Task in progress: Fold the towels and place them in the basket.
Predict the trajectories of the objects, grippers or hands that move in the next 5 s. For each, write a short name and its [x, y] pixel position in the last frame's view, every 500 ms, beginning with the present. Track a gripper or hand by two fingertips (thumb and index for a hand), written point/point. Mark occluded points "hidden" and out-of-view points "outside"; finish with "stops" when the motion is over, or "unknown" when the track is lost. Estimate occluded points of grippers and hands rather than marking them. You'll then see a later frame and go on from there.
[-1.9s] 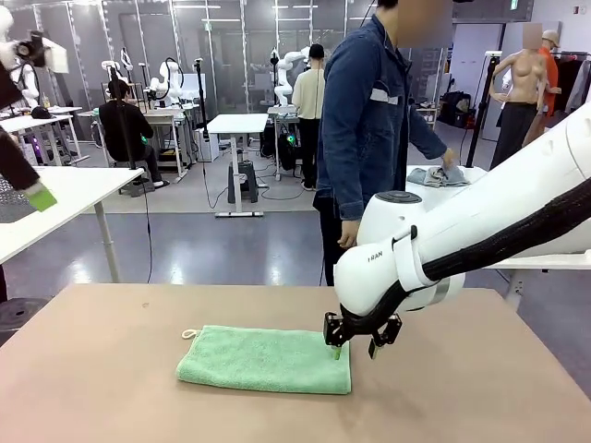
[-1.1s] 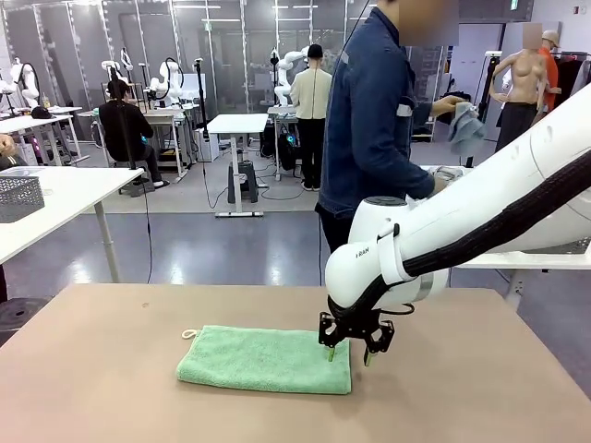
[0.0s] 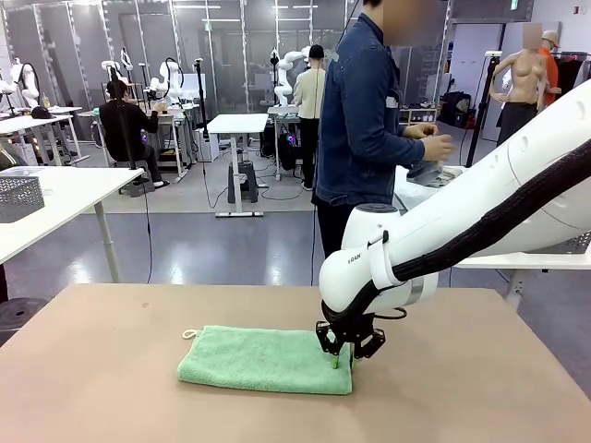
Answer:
light green towel: [266, 360] [267, 361] [293, 364] [318, 365] [325, 363] [311, 365] stops
blue-gray towel: [425, 172] [425, 172] hidden hidden hidden [469, 118] hidden hidden hidden hidden hidden
hand on the left: [449, 139]/[455, 149] [450, 132]/[453, 139] [443, 162]/[444, 170] [449, 178]/[450, 186] [471, 162]/[475, 172] outside outside outside outside outside outside
hand on the right: [430, 135]/[438, 130] outside outside outside outside [456, 109]/[463, 102] outside outside outside outside outside
robot's right gripper: [350, 370]/[334, 367] [339, 368]/[339, 368] [348, 369]/[348, 369] [395, 330]/[395, 330] [354, 318]/[354, 318] [304, 332]/[304, 332] [283, 343]/[280, 343] [288, 339]/[263, 342] [297, 337]/[258, 341] stops

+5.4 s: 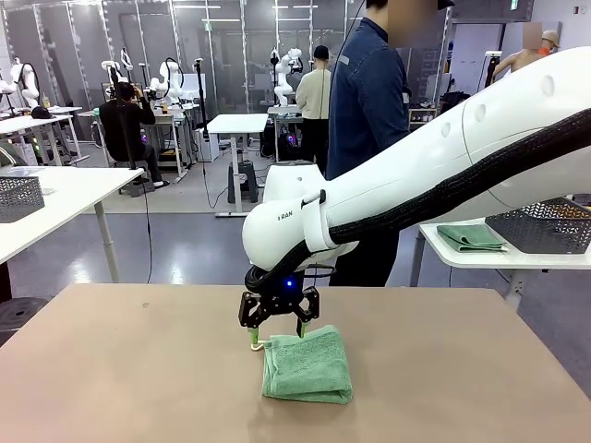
light green towel: [307, 366] [307, 366] [307, 366] [307, 366] [307, 366] [302, 366] [297, 366] [298, 366] [340, 362] [428, 356] [470, 353]
blue-gray towel: hidden hidden hidden hidden [425, 179] hidden hidden hidden hidden [432, 197] [435, 199]
hand on the right: outside outside outside [420, 179]/[430, 177] [418, 167]/[431, 167] [422, 174]/[434, 173] [426, 180]/[437, 179] [428, 182]/[440, 180] [429, 180]/[444, 176] outside outside
robot's right gripper: [298, 337]/[255, 341] [321, 322]/[279, 312] [351, 352]/[315, 331] [352, 364]/[320, 342] [339, 373]/[312, 352] [328, 369]/[315, 360] [321, 366]/[321, 366] [321, 367]/[321, 367] [358, 357]/[357, 357] [457, 352]/[457, 352] [502, 353]/[499, 352]

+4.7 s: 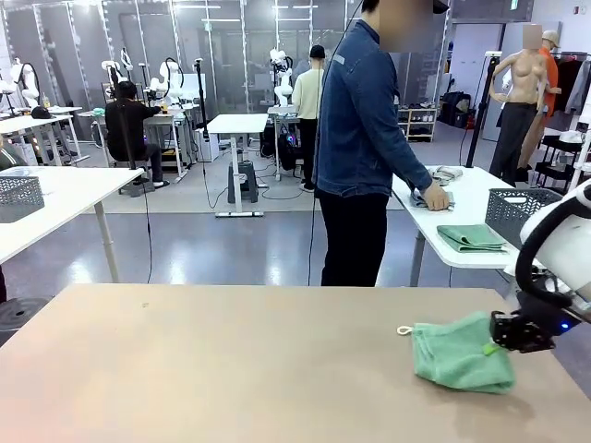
light green towel: [463, 354] [475, 352] stops
off-white towel: [446, 174] [446, 174] [446, 174] [446, 174] [446, 174] [446, 174] [446, 174] [446, 174] [446, 174] [444, 172] [449, 158]
blue-gray towel: [432, 197] [437, 200] [457, 206] [463, 217] [468, 228] [474, 231] stops
hand on the left: [447, 198]/[445, 209] [449, 196]/[445, 205] [482, 196]/[484, 203] [489, 212]/[493, 221] [495, 229]/[502, 239] [469, 232]/[476, 242] [388, 243]/[374, 253] [410, 240]/[395, 248] [411, 254]/[395, 264] [385, 248]/[370, 256] [391, 183]/[387, 193]
hand on the right: outside outside outside outside outside outside outside outside [420, 162]/[429, 161] [430, 163]/[439, 161] [431, 136]/[442, 133]
robot's right gripper: [487, 353]/[487, 353] [508, 347]/[497, 343] [522, 333]/[494, 326] [524, 335]/[484, 324] [525, 335]/[485, 324] [534, 327]/[493, 317] outside/[561, 231] outside/[559, 146] outside/[567, 125] stops

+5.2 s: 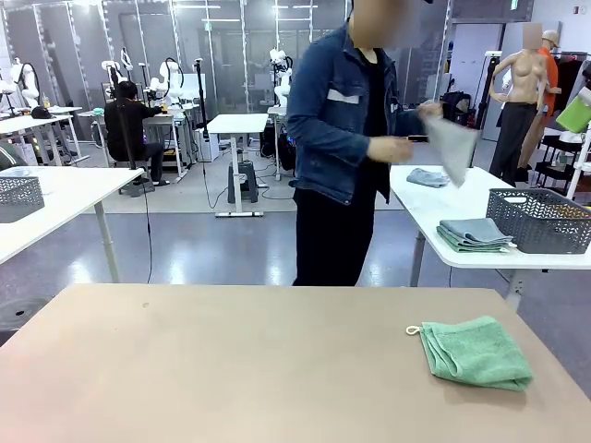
off-white towel: [453, 150] [340, 189] [287, 228] [272, 245] [255, 333] [257, 346] [260, 359] [261, 364] stops
hand on the left: [407, 143]/[411, 154] [310, 183]/[309, 192] [245, 205]/[246, 214] [194, 174]/[193, 185] [182, 217]/[173, 233] [196, 242]/[187, 255] [210, 266]/[200, 278] [239, 271]/[228, 281] [278, 263]/[266, 272] [317, 254]/[303, 263] [355, 244]/[341, 253]
hand on the right: [428, 117]/[440, 113] [344, 141]/[353, 146] [318, 183]/[324, 191] [340, 165]/[346, 175] [348, 217]/[356, 231] [349, 240]/[359, 253] [349, 263]/[361, 275] [358, 254]/[370, 263] [373, 223]/[383, 230] [387, 192]/[396, 197] outside
robot's left gripper: outside outside outside outside outside outside outside outside outside outside [30, 298]/[66, 253]
robot's right gripper: outside/[568, 125] outside/[568, 125] outside/[568, 125] outside/[568, 125] outside/[568, 125] outside/[568, 125] outside/[568, 125] outside/[568, 125] outside/[568, 125] [537, 151]/[519, 173] [437, 250]/[436, 290]

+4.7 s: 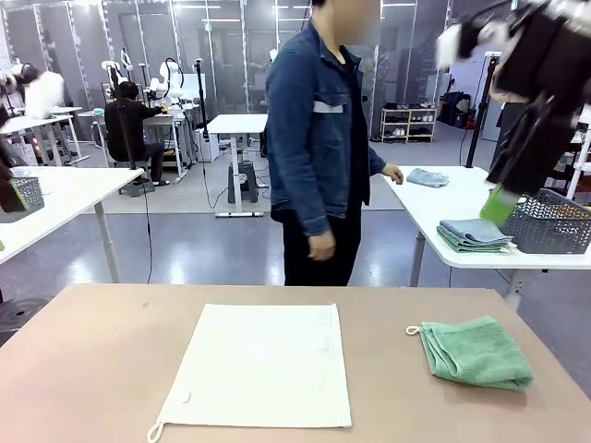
blue-gray towel: [428, 177] hidden hidden hidden hidden [416, 187] [416, 189] [418, 193] [429, 184] [472, 155] [473, 178]
hand on the left: [332, 251]/[319, 259] [369, 240]/[356, 248] [381, 261]/[367, 268] outside outside [437, 174]/[439, 183] [435, 178]/[435, 188] [433, 184]/[430, 194] [457, 169]/[456, 179] [494, 129]/[496, 139] [482, 161]/[481, 172]
hand on the right: [393, 180]/[401, 184] outside outside outside outside outside outside [412, 161]/[418, 157] [435, 146]/[442, 142] [460, 119]/[467, 113] outside
robot's left gripper: outside/[21, 212] [52, 319]/[83, 274] [65, 346]/[94, 299] [67, 351]/[96, 303] [102, 396]/[129, 345] [144, 413]/[164, 366] [155, 436]/[171, 390] [152, 439]/[169, 395] outside/[167, 407] outside/[168, 407] outside/[170, 413]
robot's right gripper: [492, 189]/[487, 221] [418, 284]/[416, 325] [415, 301]/[411, 341] [407, 307]/[404, 349] [370, 346]/[372, 394] [353, 375]/[357, 423] [348, 383]/[352, 430] [345, 384]/[351, 430] [346, 387]/[352, 433] [347, 390]/[353, 436] [344, 396]/[350, 441]

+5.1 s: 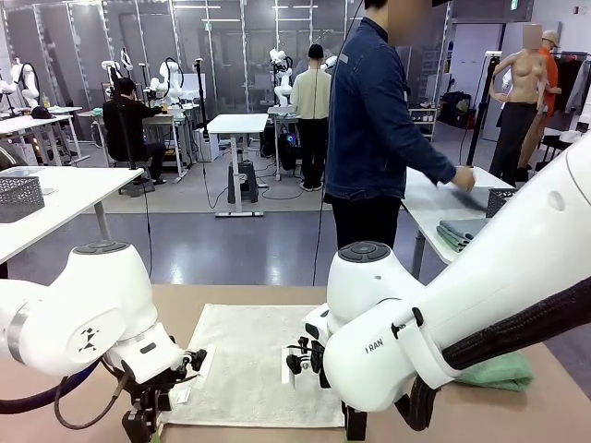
off-white towel: [261, 364] [261, 364] [260, 365] [257, 369] [252, 377] [255, 368] [255, 364] [255, 359] stops
blue-gray towel: [464, 191] [452, 199] [446, 199] [447, 195] [451, 195] hidden [456, 202] [456, 202] hidden hidden hidden
hand on the left: [473, 178]/[471, 189] [444, 201]/[441, 211] [432, 198]/[428, 208] [461, 176]/[463, 187] [479, 181]/[478, 192] outside outside outside outside outside outside
robot's left gripper: outside/[169, 414] [162, 436]/[169, 415] [165, 426]/[166, 422] [163, 419]/[164, 416] [145, 413]/[147, 408] [161, 371]/[162, 367] [181, 335]/[181, 333] [180, 331]/[180, 329] [181, 330]/[181, 328] [182, 326]/[184, 310] [179, 322]/[181, 299]
robot's right gripper: [345, 398]/[350, 441] [344, 404]/[346, 427] [344, 410]/[344, 412] [338, 392]/[338, 392] [338, 388]/[338, 388] [336, 352]/[336, 352] [327, 332]/[327, 332] [328, 325]/[328, 325] [330, 327]/[330, 327] [326, 314]/[325, 324] [326, 301]/[322, 320]

